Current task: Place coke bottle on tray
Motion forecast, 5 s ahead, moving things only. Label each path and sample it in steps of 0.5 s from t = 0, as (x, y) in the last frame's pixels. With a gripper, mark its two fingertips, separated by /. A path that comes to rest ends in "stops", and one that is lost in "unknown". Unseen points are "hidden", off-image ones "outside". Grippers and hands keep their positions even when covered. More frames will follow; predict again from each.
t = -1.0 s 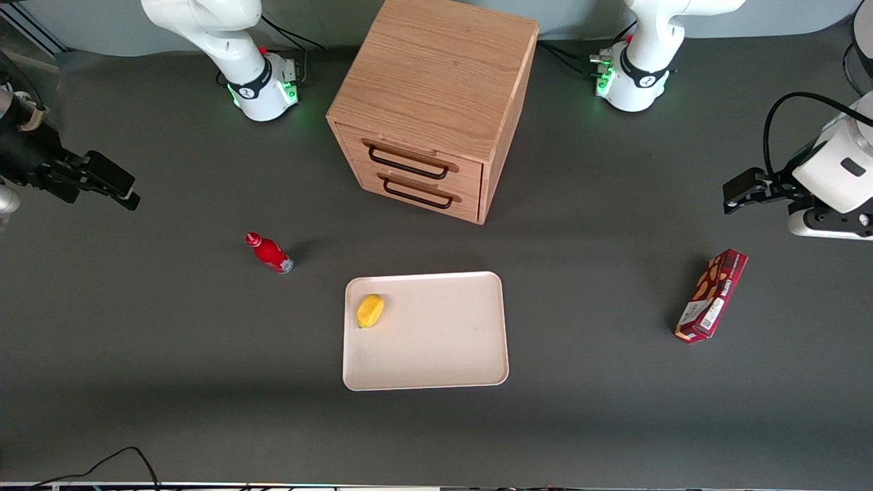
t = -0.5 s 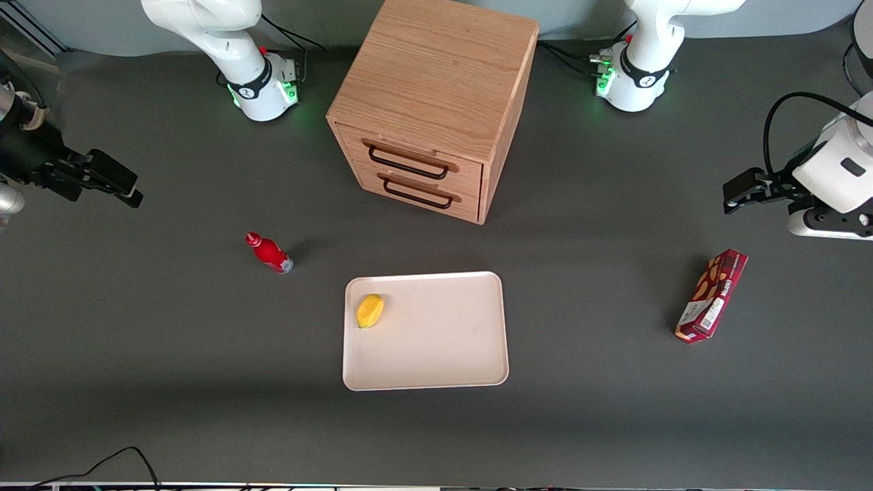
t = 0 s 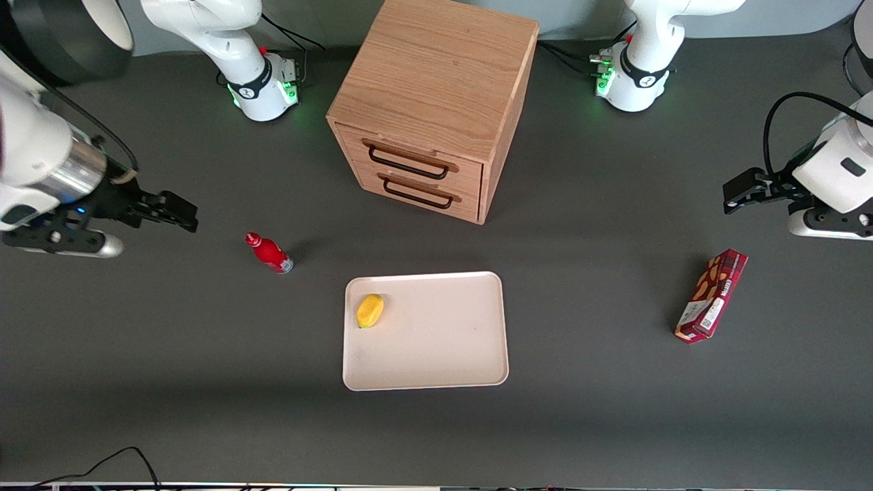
red coke bottle: (271, 254) (271, 254) (271, 254) (271, 254) (270, 257) (267, 262) (264, 266) (321, 311) (352, 344) (362, 354) (364, 356)
gripper: (143, 223)/(194, 227) (207, 247)/(249, 250) (231, 247)/(269, 250) (240, 244)/(274, 247) (254, 244)/(267, 245) (229, 242)/(243, 243) (214, 237)/(231, 237) (293, 304)/(309, 305) (329, 340)/(343, 342) (340, 345)/(354, 346) (329, 351)/(360, 356)

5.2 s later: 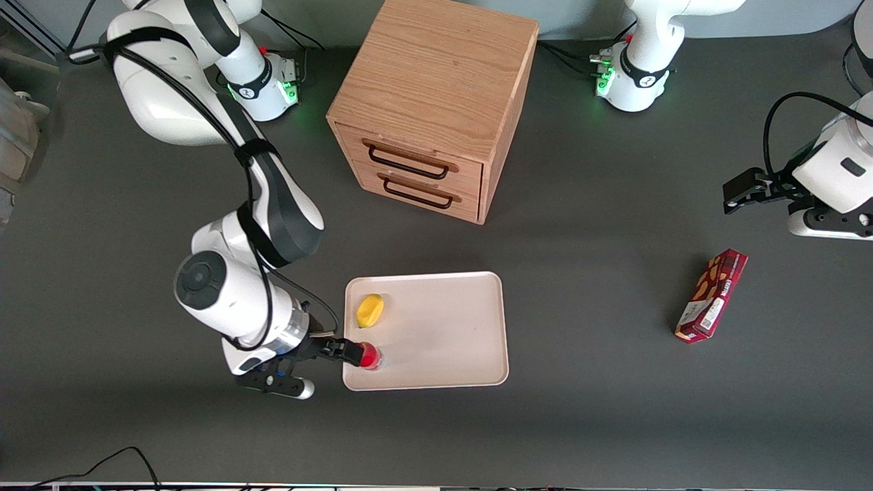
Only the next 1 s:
gripper: (318, 356)/(357, 362) (234, 292)/(283, 298) (147, 226)/(195, 236)

